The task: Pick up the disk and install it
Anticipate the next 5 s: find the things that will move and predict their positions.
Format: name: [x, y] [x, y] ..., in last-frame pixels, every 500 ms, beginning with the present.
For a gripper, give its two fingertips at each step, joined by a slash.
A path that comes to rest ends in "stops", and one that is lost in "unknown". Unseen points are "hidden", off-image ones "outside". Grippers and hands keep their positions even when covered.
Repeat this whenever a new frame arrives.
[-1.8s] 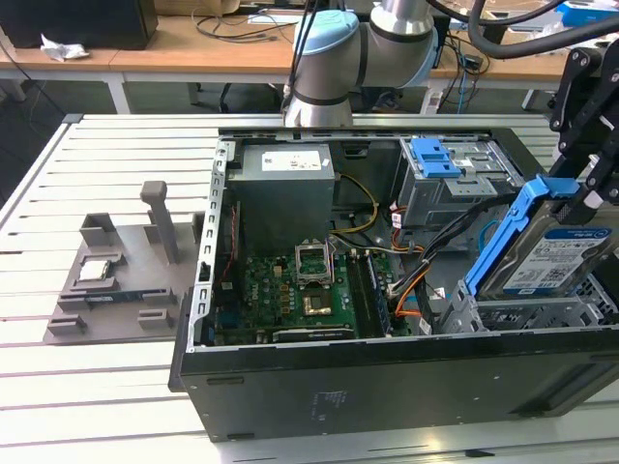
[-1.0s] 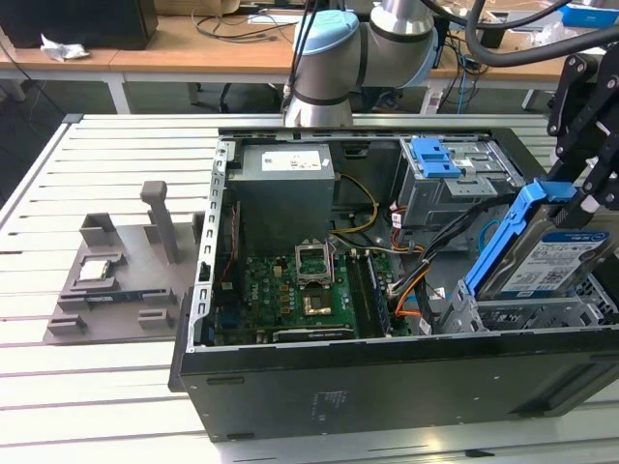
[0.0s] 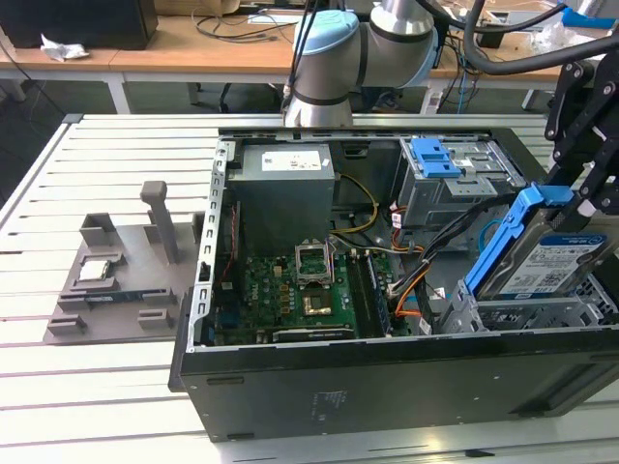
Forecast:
hard disk in blue caddy: [549, 246] [548, 248] [547, 249] [546, 250] [545, 252] [544, 253] [543, 255] [542, 256] [541, 257] [541, 257] [529, 273]
gripper: [547, 199]/[563, 223] [546, 202]/[561, 226] [544, 204]/[559, 228] [543, 206]/[558, 230] [542, 207]/[557, 231] [541, 209]/[556, 232] [540, 210]/[555, 234] [539, 211]/[554, 235] stops

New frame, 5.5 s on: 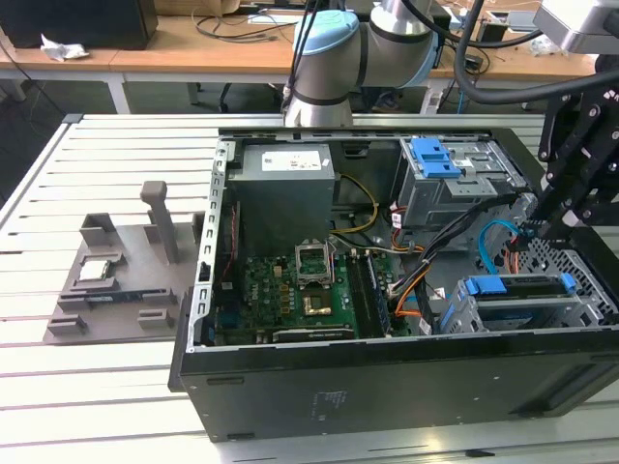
gripper: [538, 213]/[553, 237] [544, 224]/[545, 226] [545, 225]/[545, 225] [544, 225]/[545, 226] [544, 225]/[545, 226] [549, 225]/[550, 226] [559, 225]/[559, 225] [566, 225]/[566, 226] [572, 225]/[573, 225] [578, 221]/[578, 222] [581, 224]/[582, 224]

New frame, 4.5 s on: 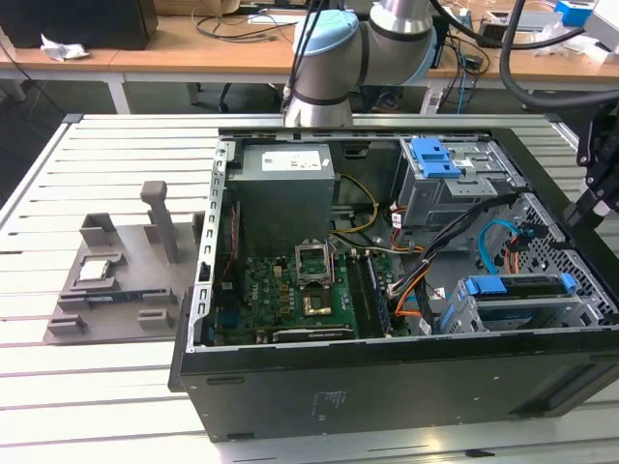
gripper: [578, 221]/[578, 222] [581, 224]/[582, 224] [572, 228]/[572, 228] [563, 222]/[563, 223] [556, 216]/[556, 216] [556, 216]/[556, 216] [553, 212]/[559, 221] [550, 207]/[563, 225] [550, 206]/[562, 225] [545, 205]/[557, 223] [542, 207]/[554, 225]

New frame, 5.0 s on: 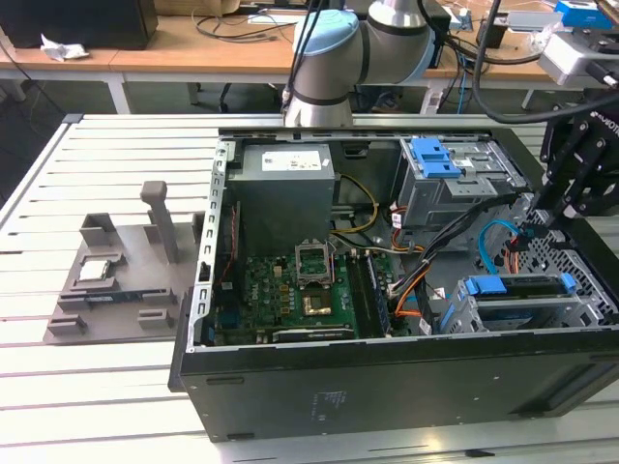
black SATA power connector: [533, 231] [533, 231] [533, 231] [533, 231] [533, 232] [532, 235] [531, 237] [531, 237] [531, 239] [531, 241] [532, 245]
gripper: [542, 207]/[554, 225] [535, 209]/[546, 227] [533, 217]/[545, 234] [534, 221]/[546, 238] [535, 221]/[546, 237] [539, 227]/[541, 232] [539, 228]/[542, 232] [539, 228]/[542, 233] [539, 230]/[542, 234] [539, 234]/[542, 238] [539, 237]/[542, 241]

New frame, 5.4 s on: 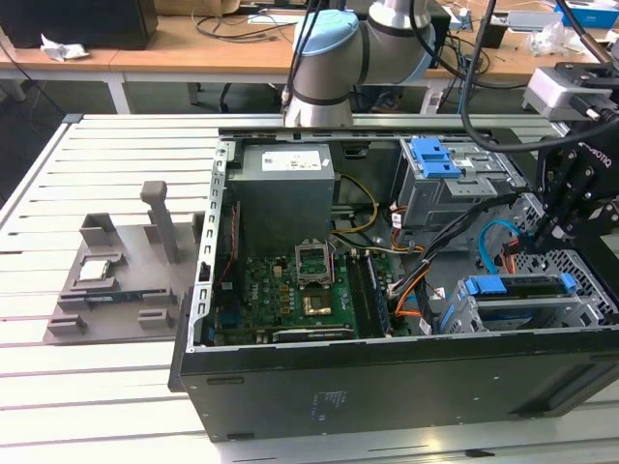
black SATA power connector: [532, 248] [534, 256] [537, 264] [539, 271] [538, 273] [537, 274] [536, 276] [535, 277] stops
gripper: [540, 240]/[543, 245] [544, 250]/[547, 255] [549, 260]/[552, 265] [547, 262]/[550, 267] [548, 266]/[551, 271] [547, 266]/[550, 271] [545, 266]/[549, 271] [544, 268]/[547, 273] [543, 271]/[546, 277] stops

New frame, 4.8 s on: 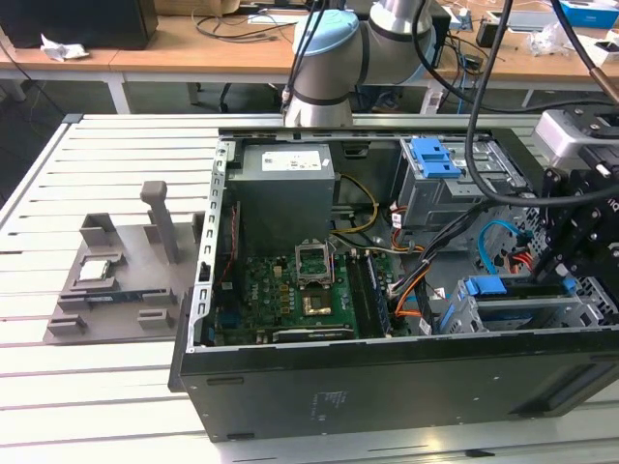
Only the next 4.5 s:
gripper: [542, 272]/[546, 278] [542, 269]/[548, 280] [547, 262]/[554, 273] [553, 254]/[560, 265] [561, 243]/[569, 254] [566, 237]/[574, 248] [570, 232]/[578, 243] [574, 227]/[582, 238] [579, 219]/[588, 230] [583, 210]/[591, 221]

